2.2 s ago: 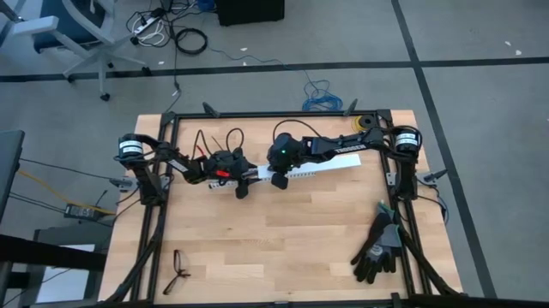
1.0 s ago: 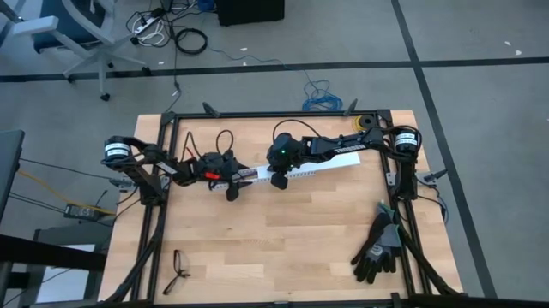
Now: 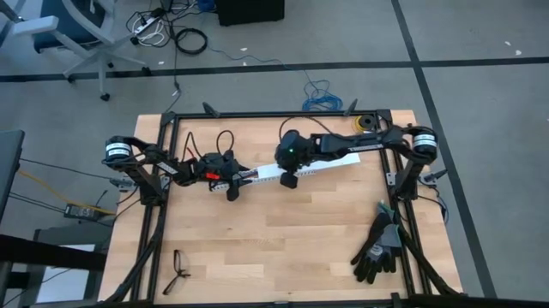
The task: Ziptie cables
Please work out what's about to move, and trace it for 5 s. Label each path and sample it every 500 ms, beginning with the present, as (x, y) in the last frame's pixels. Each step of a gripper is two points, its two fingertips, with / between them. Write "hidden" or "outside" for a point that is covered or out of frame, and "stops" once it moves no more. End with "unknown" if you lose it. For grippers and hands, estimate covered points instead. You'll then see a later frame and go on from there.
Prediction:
white duct cover: (308, 165) (301, 166) (299, 166) (299, 166) (299, 166) (299, 166) (297, 166) stops
robot's left gripper: (250, 171)/(252, 181) (250, 171)/(252, 181) (250, 170)/(252, 183) (245, 170)/(247, 185) (243, 170)/(245, 184) (243, 172)/(245, 182) (243, 172)/(245, 182) (243, 172)/(244, 182) (243, 172)/(245, 185) (236, 175)/(238, 187) (235, 174)/(237, 186)
robot's right gripper: (276, 167)/(276, 167) (270, 175)/(270, 175) (270, 175)/(270, 175) (271, 174)/(271, 174) (271, 174)/(271, 174) (271, 174)/(271, 174) (281, 165)/(281, 165) (267, 174)/(267, 174) stops

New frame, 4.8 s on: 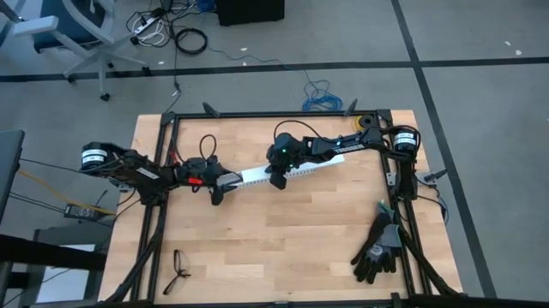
white duct cover: (293, 167) (293, 167) (293, 167) (283, 169) stops
robot's right gripper: (268, 173)/(268, 173) (268, 172)/(268, 172) (283, 167)/(283, 167) (265, 174)/(265, 174) (265, 175)/(265, 175) (266, 174)/(266, 174) (268, 173)/(268, 173) (268, 172)/(268, 172) (268, 172)/(268, 172) (267, 172)/(267, 172) (287, 167)/(287, 167)

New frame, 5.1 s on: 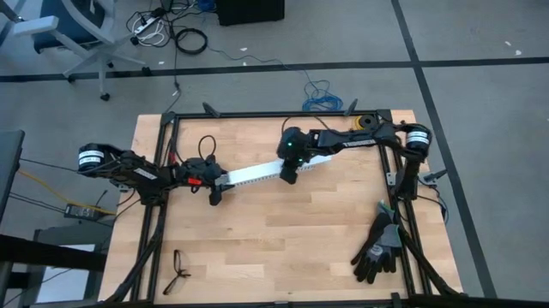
white duct cover: (280, 168) (279, 169) (279, 169) (279, 169) (279, 169) (279, 169) (278, 169) (288, 166) (296, 163) (304, 160) (309, 158)
white slotted cable duct: (262, 175) (262, 175) (262, 175) (262, 175) (262, 175) (262, 175) (261, 175) (272, 173) (281, 169) (288, 166) (293, 164)
cable bundle with black zip tie: hidden hidden (245, 174) (245, 174) (245, 174) (245, 174) (245, 174) (255, 171) (264, 167) (272, 164) (277, 162)
robot's left gripper: (233, 175)/(235, 186) (234, 175)/(236, 186) (237, 169)/(240, 184) (234, 160)/(238, 176) (216, 167)/(221, 182) (205, 177)/(213, 187) (199, 181)/(208, 191) (212, 184)/(220, 194) (236, 175)/(241, 186) (237, 165)/(241, 179) (241, 158)/(244, 173)
robot's right gripper: (282, 169)/(282, 169) (271, 172)/(271, 172) (271, 172)/(271, 172) (272, 172)/(272, 172) (272, 172)/(272, 172) (272, 172)/(272, 172) (268, 171)/(268, 171) (269, 170)/(269, 170) (284, 158)/(284, 158) (291, 157)/(291, 157) (295, 165)/(295, 165)

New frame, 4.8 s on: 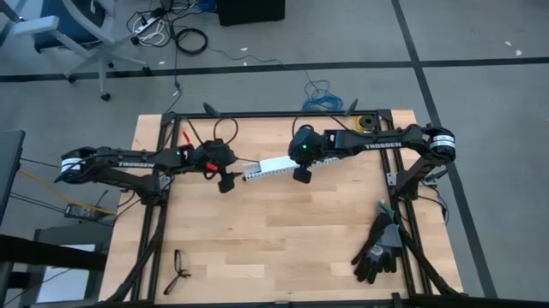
robot's left gripper: (237, 159)/(241, 174) (244, 158)/(248, 172) (246, 164)/(249, 180) (249, 160)/(253, 179) (254, 162)/(258, 181) (254, 165)/(256, 181) (254, 167)/(256, 178) (253, 166)/(255, 177) (253, 165)/(257, 178) (248, 164)/(251, 179) (245, 168)/(248, 182)
robot's right gripper: (291, 159)/(291, 159) (297, 170)/(297, 170) (294, 169)/(294, 169) (293, 169)/(293, 169) (290, 167)/(290, 167) (288, 167)/(288, 167) (285, 162)/(285, 162) (263, 172)/(263, 172) stops

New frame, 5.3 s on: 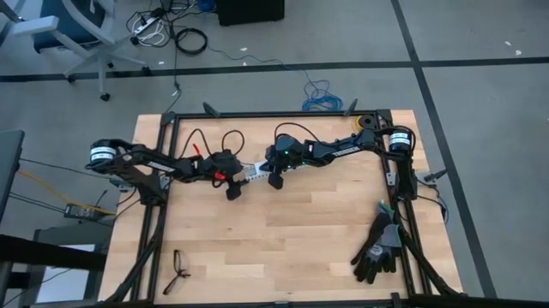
white duct cover: (304, 159) (304, 159) (299, 159) (292, 160) stops
robot's left gripper: (245, 169)/(249, 183) (247, 171)/(250, 181) (247, 171)/(250, 181) (247, 171)/(249, 181) (247, 171)/(249, 181) (245, 168)/(250, 179) (247, 170)/(251, 181) (247, 170)/(251, 181) (248, 170)/(252, 184) (236, 171)/(240, 185) (233, 162)/(237, 177)
robot's right gripper: (262, 171)/(262, 171) (260, 171)/(260, 171) (282, 165)/(282, 165) (268, 171)/(268, 171) (269, 171)/(269, 171) (269, 168)/(269, 168) (271, 171)/(271, 171) (272, 171)/(272, 171) (273, 171)/(273, 171) (275, 172)/(275, 172) (283, 166)/(283, 166)

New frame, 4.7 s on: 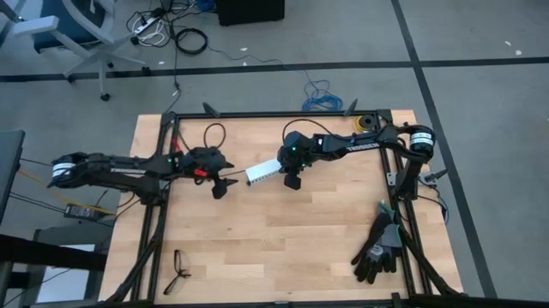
robot's left gripper: (234, 168)/(237, 182) (230, 162)/(233, 177) (229, 163)/(232, 177) (228, 160)/(232, 175) (230, 165)/(231, 173) (229, 168)/(230, 168) (220, 169)/(220, 169) (214, 166)/(214, 166) stops
robot's right gripper: (278, 172)/(278, 172) (290, 163)/(290, 163) (314, 162)/(314, 162) (315, 161)/(315, 161) (322, 163)/(322, 163) (325, 160)/(325, 160) (332, 161)/(332, 161) (340, 160)/(340, 160) stops

